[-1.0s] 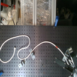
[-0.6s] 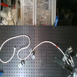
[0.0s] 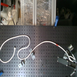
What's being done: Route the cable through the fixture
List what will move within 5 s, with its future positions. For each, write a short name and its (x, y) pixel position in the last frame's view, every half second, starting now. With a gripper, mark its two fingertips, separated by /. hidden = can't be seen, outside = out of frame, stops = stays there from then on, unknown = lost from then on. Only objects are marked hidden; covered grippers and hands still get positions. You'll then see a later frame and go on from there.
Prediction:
white cable with red mark: (33, 49) (33, 49) (33, 49) (33, 49) (33, 49) (33, 49) (33, 49) (33, 48) (33, 48) (33, 47) (33, 47)
robot's right gripper: (72, 61)/(72, 60) (70, 60)/(70, 59) (70, 62)/(70, 62) (70, 61)/(70, 60) (68, 62)/(69, 61) (67, 62)/(67, 61) (67, 60)/(67, 59) (67, 58)/(67, 57) (65, 56)/(65, 55) (63, 55)/(64, 54) (61, 53)/(62, 52)

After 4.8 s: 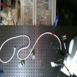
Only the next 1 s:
robot's right gripper: (62, 54)/(62, 53) (60, 51)/(60, 50) (58, 51)/(59, 51)

